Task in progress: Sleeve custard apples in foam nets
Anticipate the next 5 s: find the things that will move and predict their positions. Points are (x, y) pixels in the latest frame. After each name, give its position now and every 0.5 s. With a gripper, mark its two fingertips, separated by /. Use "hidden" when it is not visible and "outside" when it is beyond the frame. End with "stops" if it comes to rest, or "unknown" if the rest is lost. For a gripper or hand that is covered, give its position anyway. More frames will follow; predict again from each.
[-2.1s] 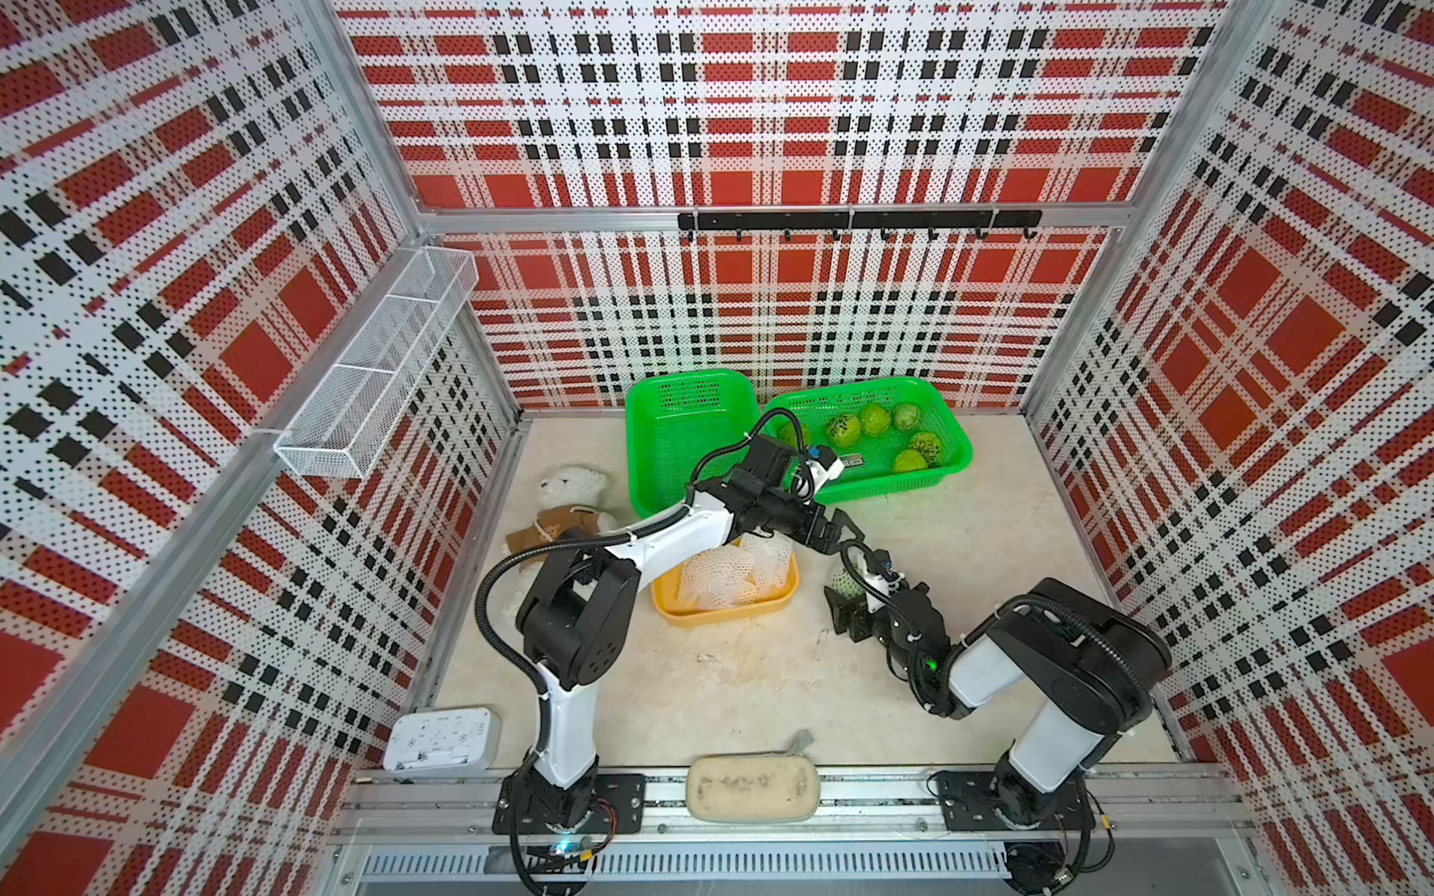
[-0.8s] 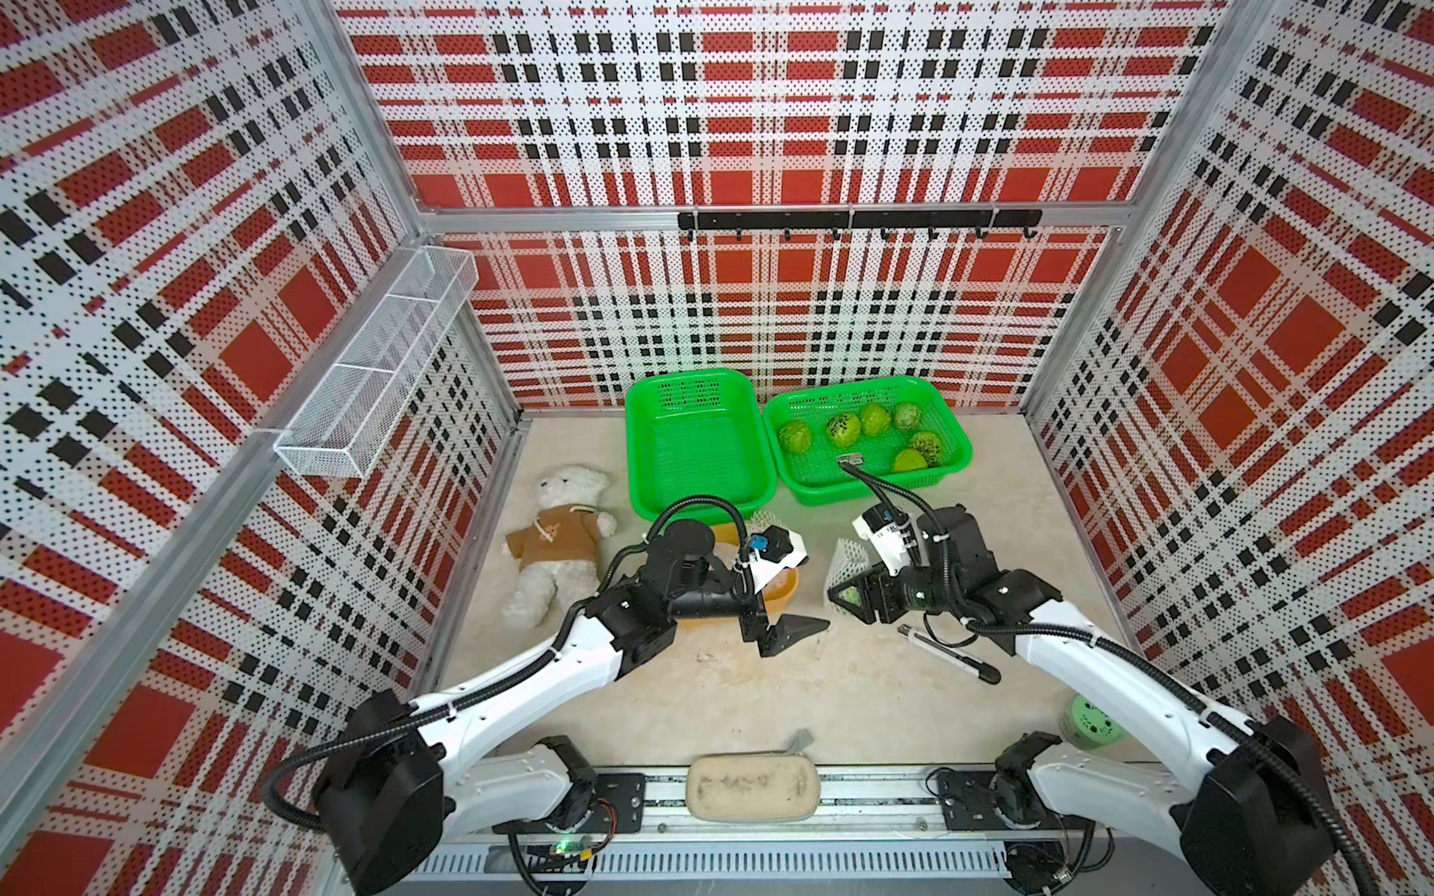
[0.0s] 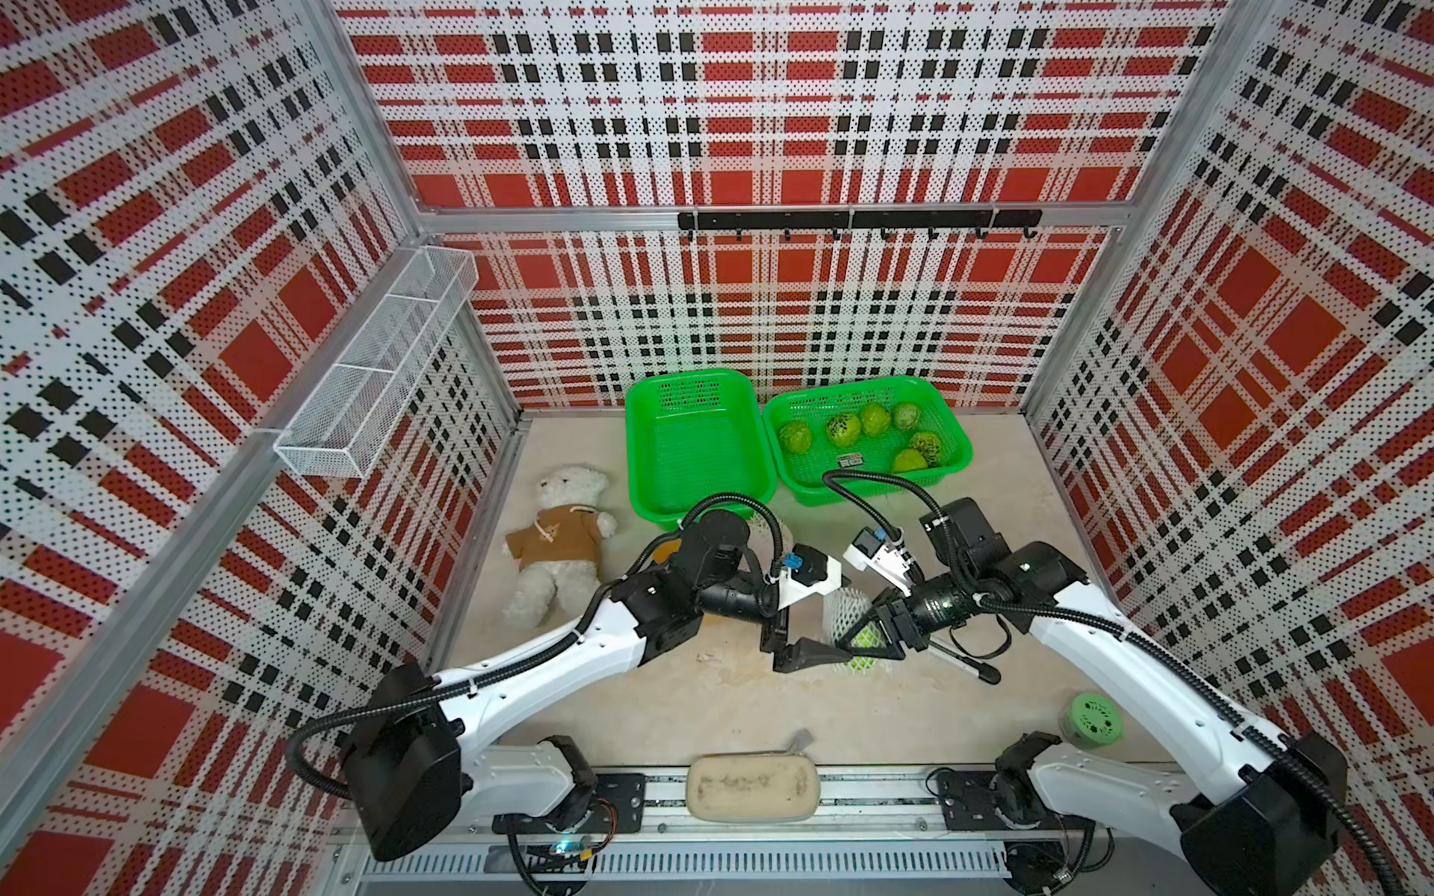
green custard apple: (860, 638) (862, 635) (861, 629) (860, 624) (855, 618) (841, 591) (827, 567) (789, 480) hidden hidden hidden
white foam net: (852, 623) (855, 624) (857, 620) (858, 616) (853, 609) (841, 586) (829, 562) (793, 475) hidden hidden hidden
robot's left gripper: (850, 586)/(849, 659) (854, 601)/(854, 667) (856, 594)/(861, 656) (856, 594)/(863, 643) (848, 590)/(859, 636) (824, 567)/(843, 607) (814, 550)/(834, 588) (768, 461)/(798, 481) (704, 421)/(734, 426) (678, 411)/(705, 411) (654, 415)/(681, 412)
robot's right gripper: (840, 648)/(850, 634) (841, 632)/(853, 623) (837, 621)/(851, 617) (836, 616)/(853, 614) (837, 603)/(856, 599) (835, 603)/(853, 600) (835, 594)/(860, 592) (862, 549)/(901, 544) (865, 515)/(912, 508) (852, 492)/(900, 488) (838, 468)/(886, 468)

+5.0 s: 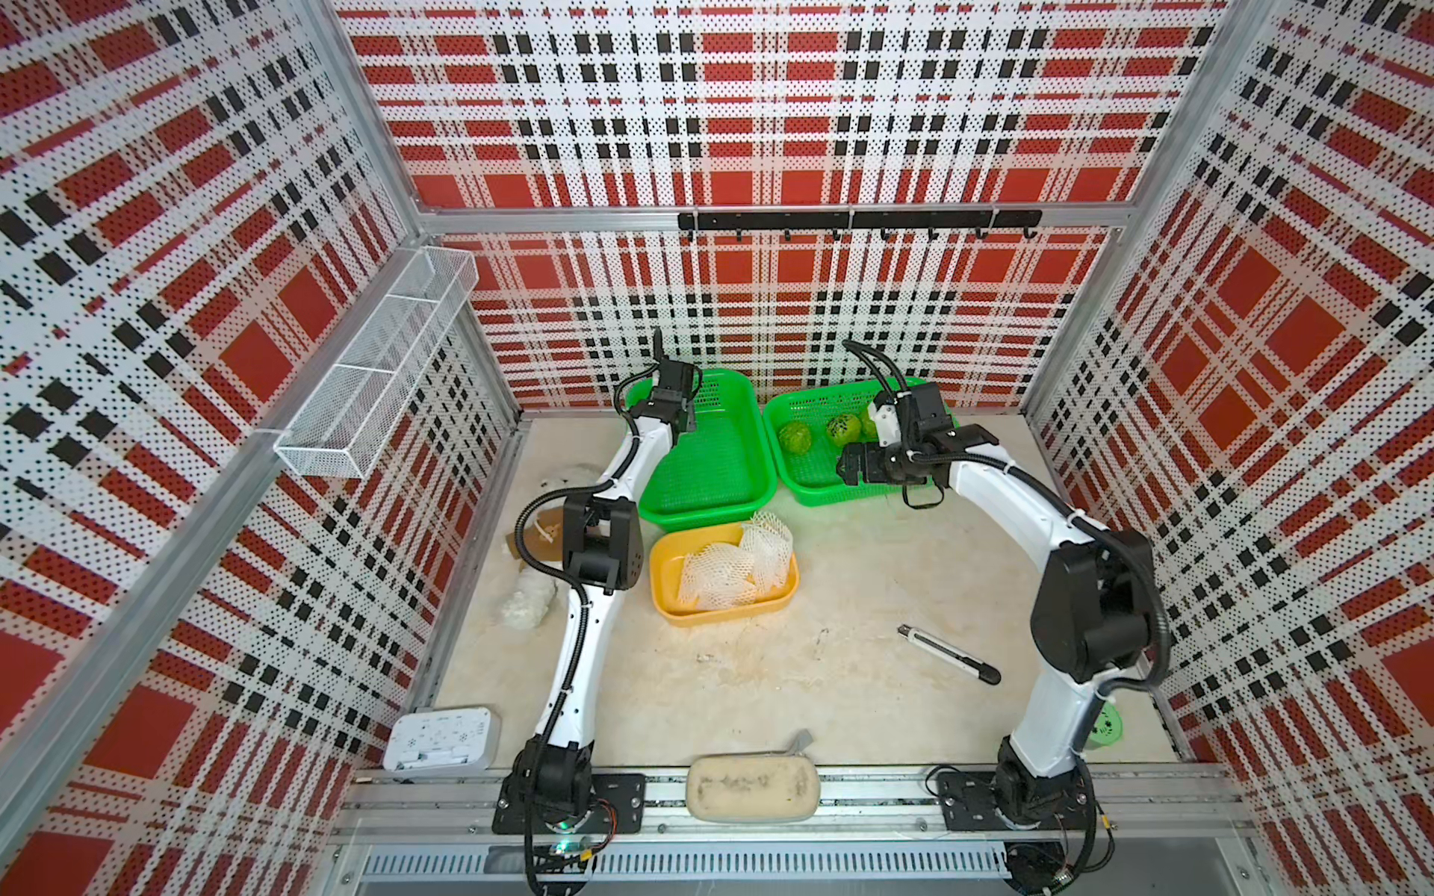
dark-speckled green custard apple: (842, 430) (842, 430) (842, 430) (842, 430) (843, 432) (844, 443) (833, 510) (820, 578) (810, 590) stops
white foam net: (717, 571) (717, 571) (717, 571) (717, 571) (717, 571) (717, 571) (717, 571) (717, 571) (698, 571) stops
yellow plastic tray: (724, 573) (724, 573) (724, 573) (724, 573) (724, 573) (724, 573) (724, 573) (725, 573) (704, 572) (688, 571) (688, 571)
robot's left gripper: (654, 415)/(681, 412) (651, 417)/(697, 413) (648, 423)/(700, 416) (679, 512)/(736, 517) (701, 542)/(757, 556) (705, 529)/(756, 547) (713, 549)/(754, 568) (704, 554)/(729, 566) (676, 537)/(684, 539) (662, 536)/(687, 543) (665, 562)/(697, 576)
robot's right gripper: (838, 468)/(886, 468) (833, 432)/(879, 437) (821, 419)/(862, 431) (821, 420)/(858, 436) (828, 419)/(852, 430) (831, 423)/(855, 431) (824, 501)/(851, 502) (817, 587)/(845, 584) (776, 587)/(801, 580) (794, 599)/(832, 587) (801, 598)/(843, 585)

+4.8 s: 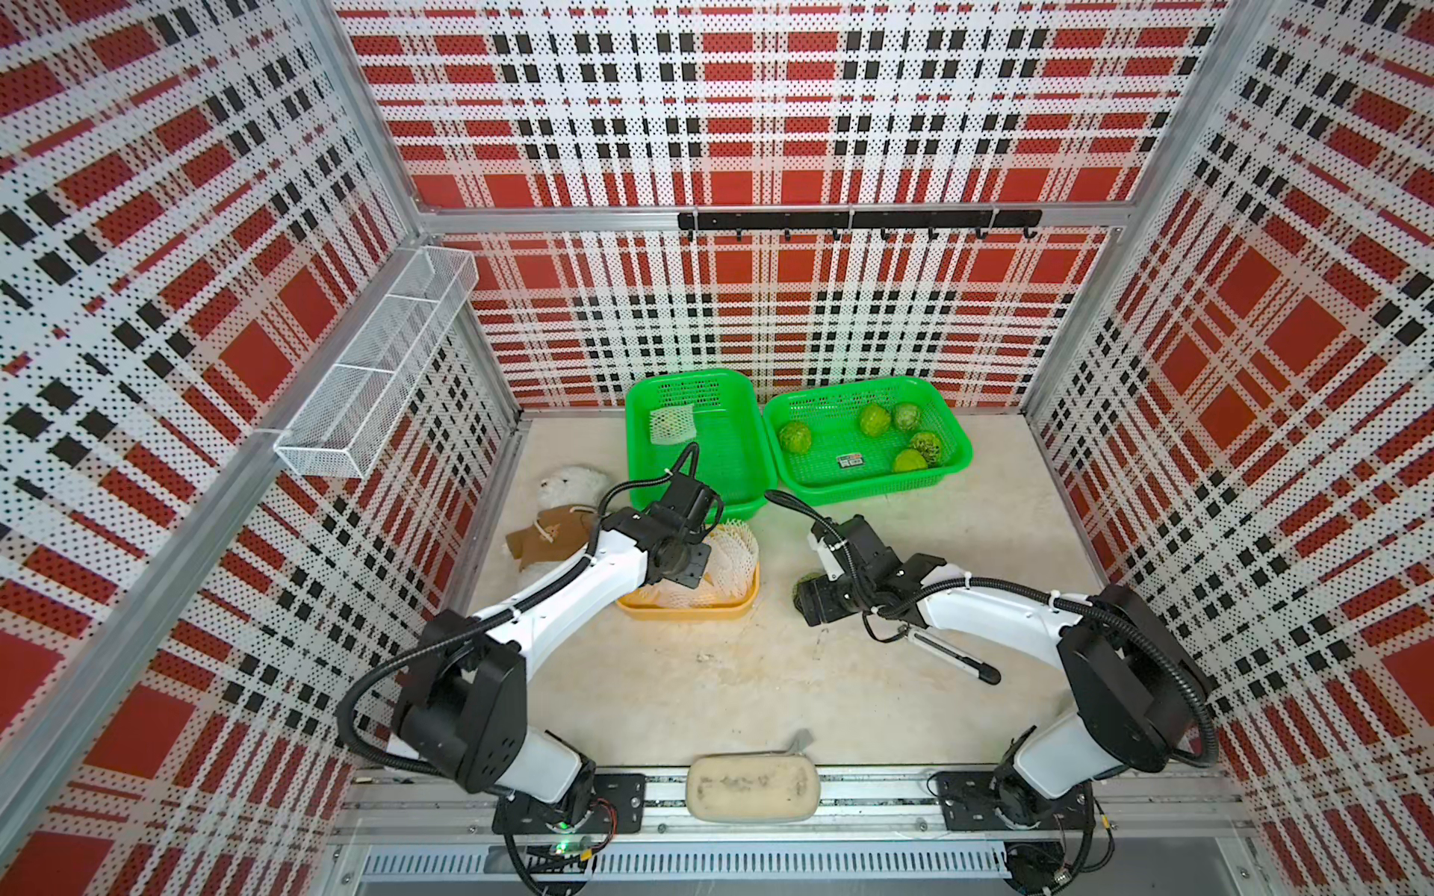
white foam net: (688, 573) (688, 573) (687, 534) (705, 514) (736, 524) (760, 531) (760, 538) stops
robot's left gripper: (665, 555)/(695, 566) (666, 560)/(677, 565) (659, 539)/(661, 540) (693, 524)/(696, 526) (725, 538)/(726, 539) (733, 524)/(734, 526) (735, 528)/(736, 529) (735, 545)/(735, 546) (721, 533)/(721, 534) stops
robot's right gripper: (797, 601)/(838, 588) (803, 595)/(846, 580) (798, 577)/(835, 555) (782, 567)/(799, 525) (814, 526)/(814, 519) (815, 537)/(813, 532) (794, 558)/(791, 551) (789, 546)/(786, 537) (801, 544)/(798, 536) (795, 538)/(793, 531) (788, 550)/(785, 541)

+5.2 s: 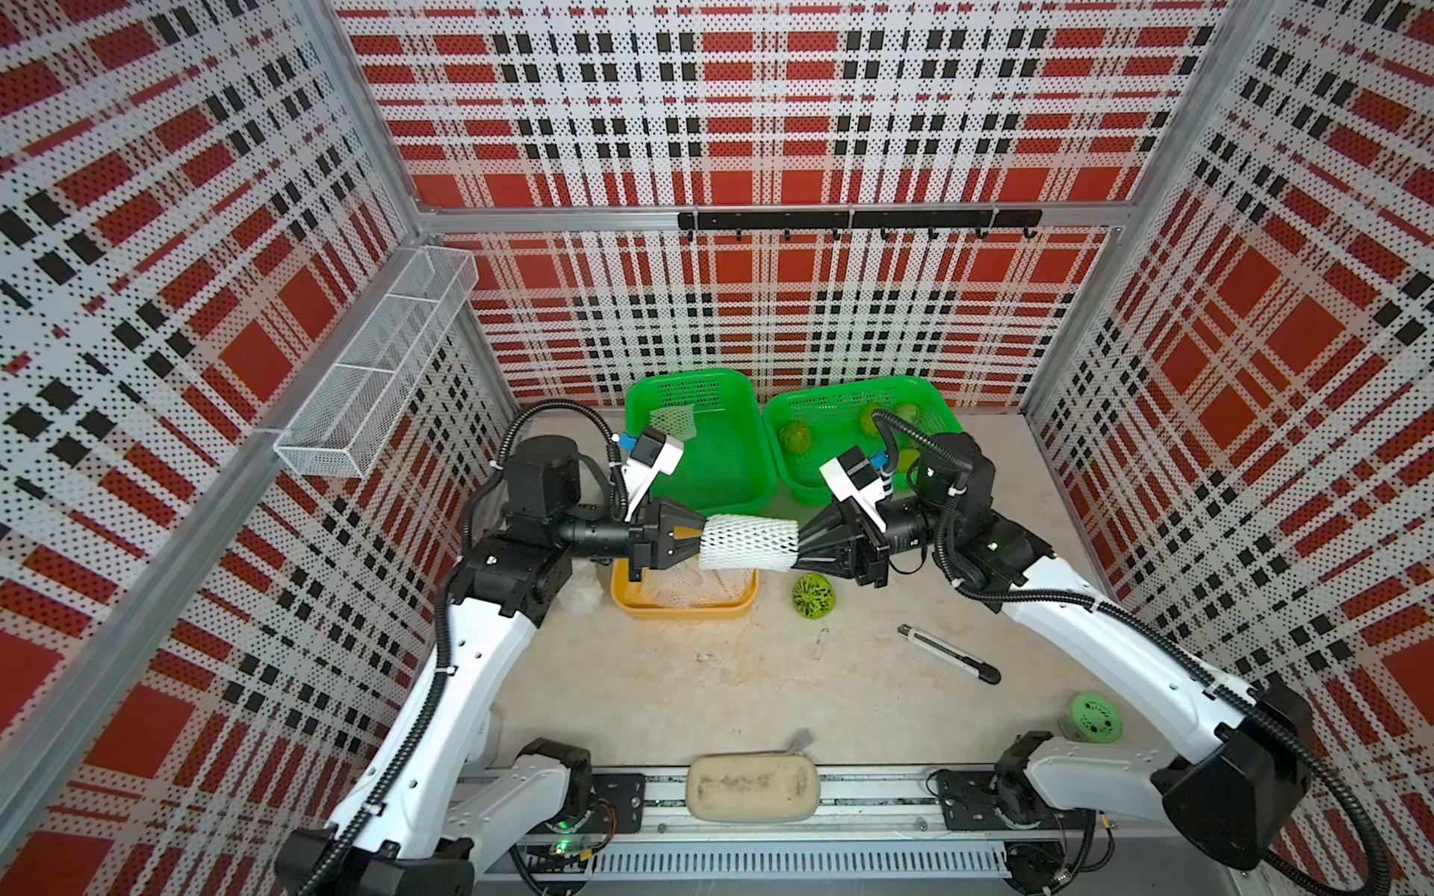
white foam net: (748, 544) (752, 546) (764, 549) (796, 584) (808, 584) stops
robot's left gripper: (727, 533)/(727, 535) (735, 538)/(735, 540) (743, 540)/(744, 541) (784, 577)/(786, 578) (802, 569)/(804, 569) (798, 571)/(801, 573) (795, 590)/(797, 591) (817, 570)/(819, 571) (799, 587)/(801, 589) stops
robot's right gripper: (783, 564)/(779, 553) (774, 585)/(754, 526) (801, 572)/(833, 531) (855, 601)/(907, 580) (851, 613)/(901, 591) (842, 614)/(888, 590) (842, 606)/(888, 583) (841, 610)/(886, 586) (822, 619)/(858, 590) (805, 615)/(840, 584) (793, 605)/(822, 576)

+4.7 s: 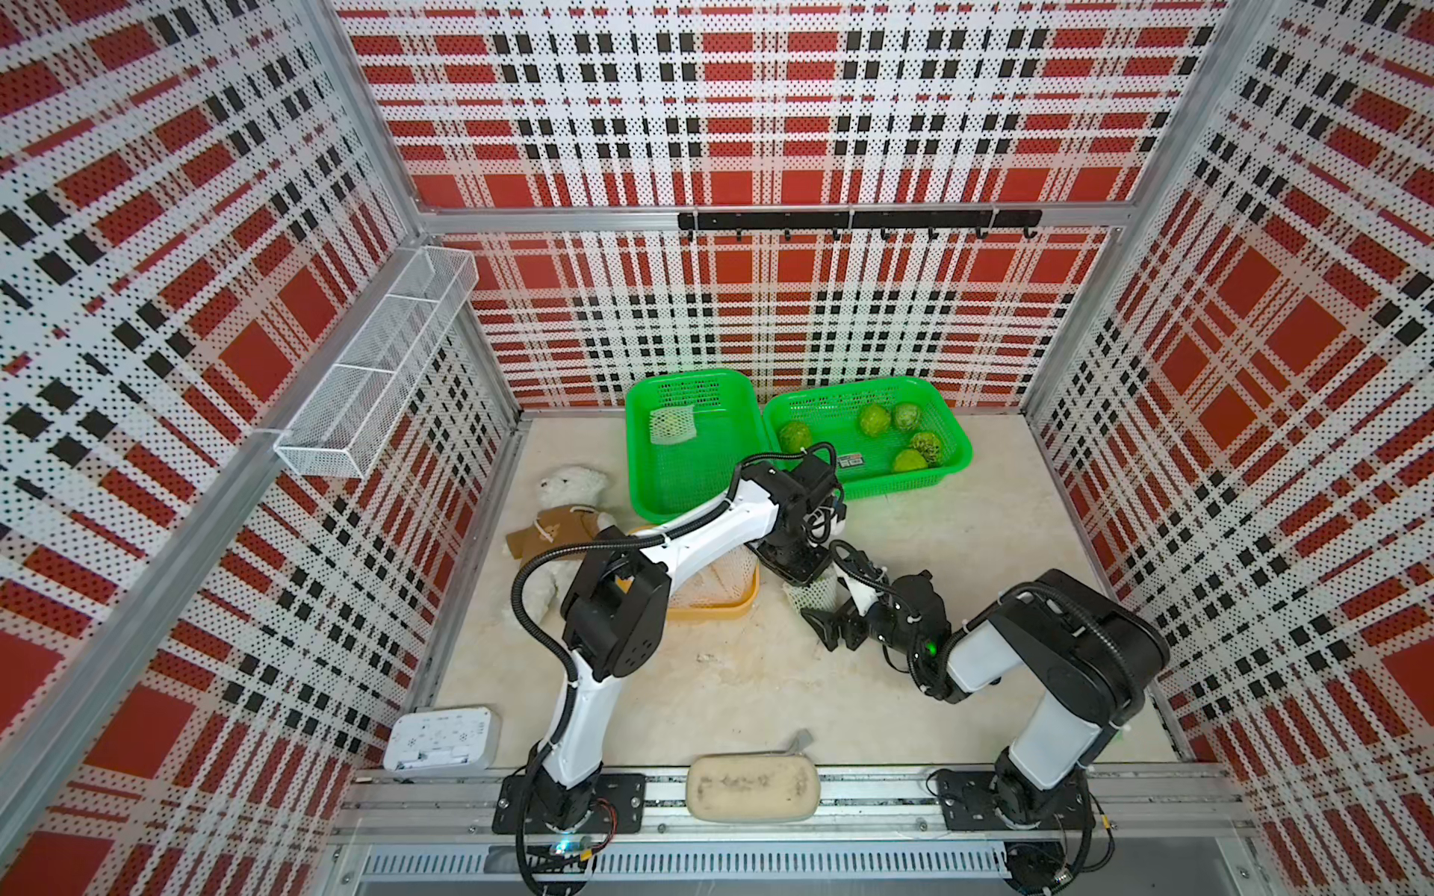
dark-speckled green custard apple: (813, 596) (813, 591) (811, 589) (816, 587) (820, 589) (818, 585) (818, 585) (818, 585) (827, 590) (840, 603) (858, 620)
white foam net: (811, 589) (811, 589) (809, 589) (814, 587) (817, 589) (813, 585) (813, 582) (813, 582) (819, 575) (829, 580) (847, 600)
robot's left gripper: (808, 586)/(810, 587) (804, 582)/(806, 583) (789, 564)/(814, 576) (751, 510)/(797, 525) (726, 522)/(771, 533) (727, 518)/(772, 529) (725, 521)/(769, 531) (738, 523)/(781, 539) (783, 535)/(813, 581) (797, 553)/(820, 614) (791, 565)/(818, 624)
robot's right gripper: (802, 612)/(836, 580) (794, 604)/(816, 580) (792, 607)/(812, 582) (799, 609)/(823, 585) (799, 611)/(833, 579) (798, 599)/(828, 571) (799, 609)/(829, 582) (803, 607)/(826, 587) (803, 610)/(821, 594) (818, 618)/(839, 609) (832, 637)/(870, 629)

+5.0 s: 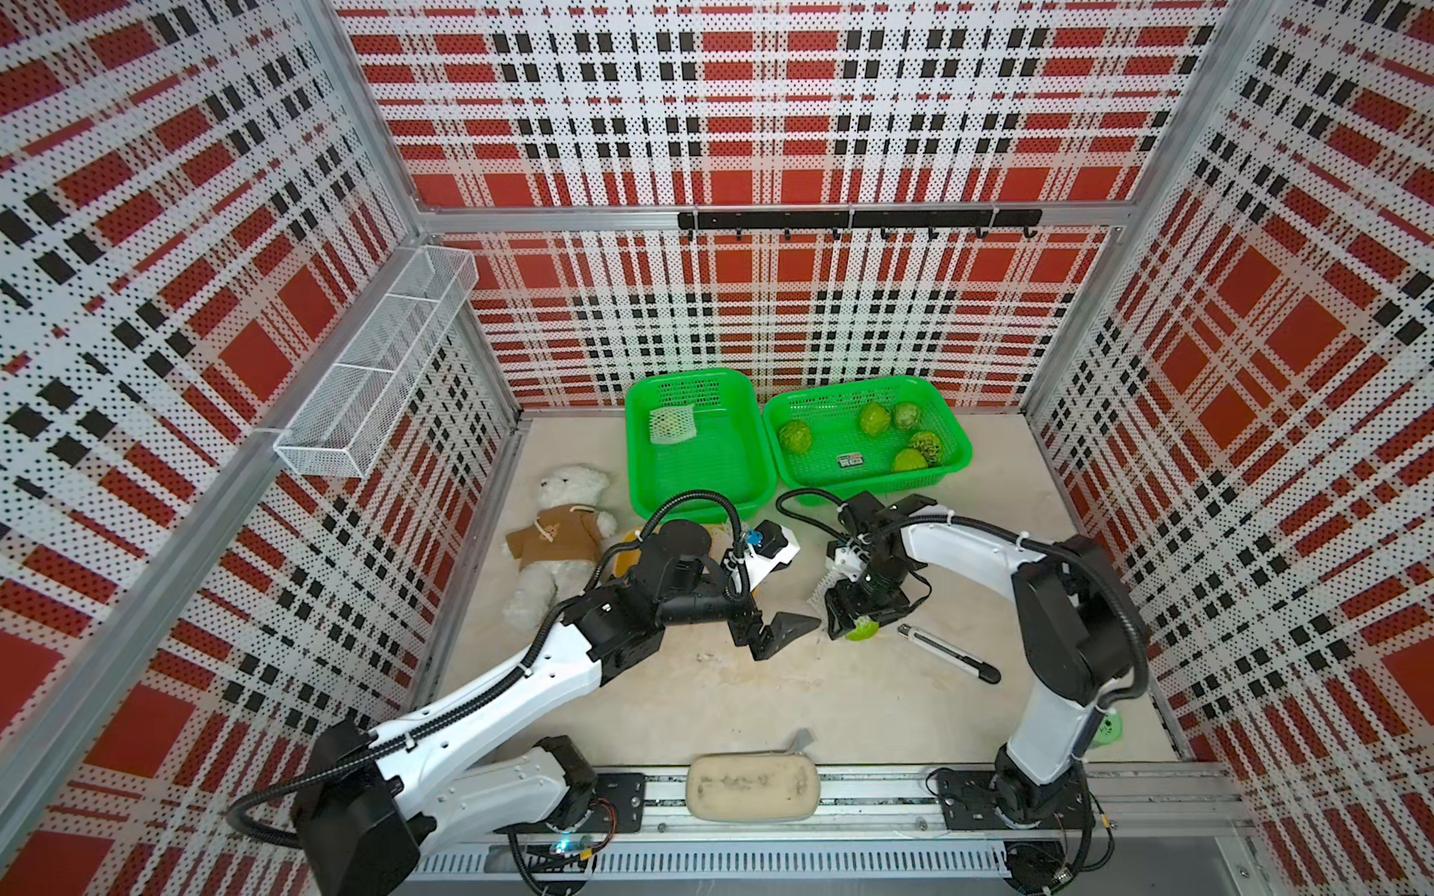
dark-speckled green custard apple: (858, 620) (854, 614) (852, 614) (852, 614) (850, 611) (847, 604) hidden hidden hidden hidden (791, 603)
white foam net: (847, 600) (842, 600) (839, 604) (838, 605) hidden hidden hidden (791, 603) stops
robot's left gripper: (791, 565)/(818, 624) (793, 573)/(819, 630) (808, 594)/(833, 644) (831, 602)/(854, 629) (836, 603)/(846, 614) (841, 604)/(844, 607) (831, 601)/(833, 602) (820, 588)/(821, 589) (817, 587)/(818, 589) (816, 586)/(817, 587) (791, 569)/(833, 598)
robot's right gripper: (832, 637)/(870, 629) (827, 624)/(875, 610) (840, 603)/(891, 592) (888, 633)/(933, 632) (874, 633)/(904, 638) (861, 619)/(889, 624) (841, 607)/(867, 610) (834, 599)/(858, 602) (824, 574)/(833, 572) (811, 590)/(818, 588) (810, 589)/(818, 587)

